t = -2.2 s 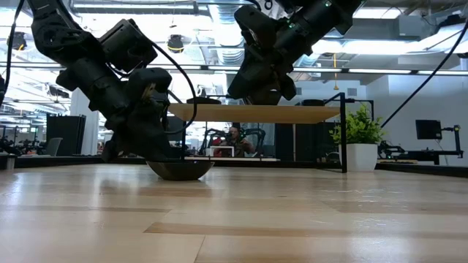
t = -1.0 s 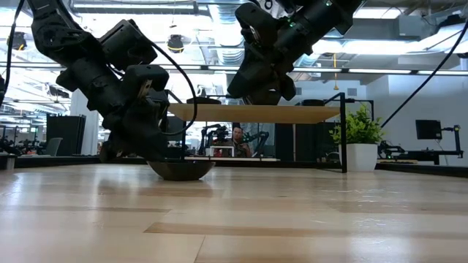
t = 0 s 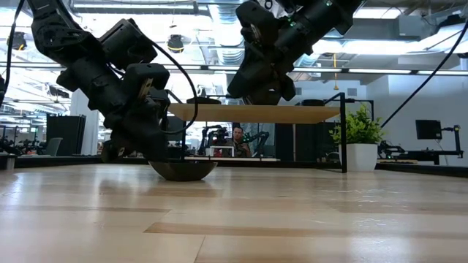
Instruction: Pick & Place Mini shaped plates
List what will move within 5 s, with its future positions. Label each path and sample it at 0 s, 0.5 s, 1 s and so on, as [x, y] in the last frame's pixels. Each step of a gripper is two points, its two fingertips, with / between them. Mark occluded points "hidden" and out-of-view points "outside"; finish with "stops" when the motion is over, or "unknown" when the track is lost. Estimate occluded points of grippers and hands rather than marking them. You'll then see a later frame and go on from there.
robot's left gripper: [164, 158]/[166, 155] [163, 162]/[171, 148] [165, 162]/[172, 151] [163, 169]/[169, 158] [164, 172]/[171, 161] [169, 167]/[173, 160] [179, 153]/[180, 150] [187, 128]/[187, 127] [186, 139]/[189, 126] [181, 155]/[183, 145] [180, 163]/[182, 152]
robot's right gripper: [228, 91]/[231, 95] [229, 92]/[231, 96] [229, 92]/[231, 96] [229, 92]/[231, 96] [229, 92]/[232, 96] [229, 92]/[232, 96] [236, 68]/[239, 73] [249, 25]/[251, 30] stops

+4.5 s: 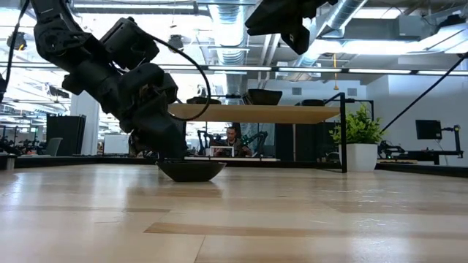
dark round mini bowl: [191, 171] [191, 171] [191, 171] [192, 171] [190, 171] [179, 166] [190, 150] [204, 93] [203, 69] [203, 82] [204, 91]
robot's left gripper: [181, 155]/[183, 145] [180, 163]/[182, 152] [178, 164]/[179, 154] [177, 167]/[178, 158] [176, 165]/[176, 160] [176, 162]/[176, 162] [186, 151]/[186, 150] [197, 100]/[197, 100] [189, 63]/[189, 63] [189, 85]/[189, 85] [189, 90]/[189, 90]
robot's right gripper: [246, 25]/[248, 31] [247, 25]/[248, 31] [247, 25]/[248, 31] [247, 25]/[248, 31] [247, 25]/[248, 31] [247, 25]/[248, 31] [247, 25]/[248, 31] [256, 7]/[257, 13] outside outside/[262, 1] [276, 23]/[277, 26]

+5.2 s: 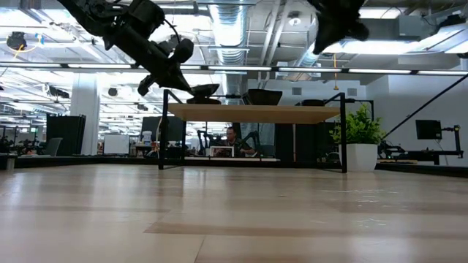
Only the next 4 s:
dark round mini bowl: [203, 91] [203, 91] [203, 92] [200, 99] stops
robot's left gripper: [189, 89]/[189, 89] [189, 89]/[189, 89] [188, 90]/[189, 89] [188, 86]/[191, 83] [182, 55]/[184, 51] [146, 39]/[145, 34] [127, 69]/[125, 64] stops
robot's right gripper: [311, 51]/[312, 52] [316, 76]/[317, 76] [316, 76]/[317, 77] [315, 74]/[316, 75] [304, 43]/[305, 44] outside [366, 33]/[365, 35] [371, 37]/[369, 39] [371, 38]/[370, 40]

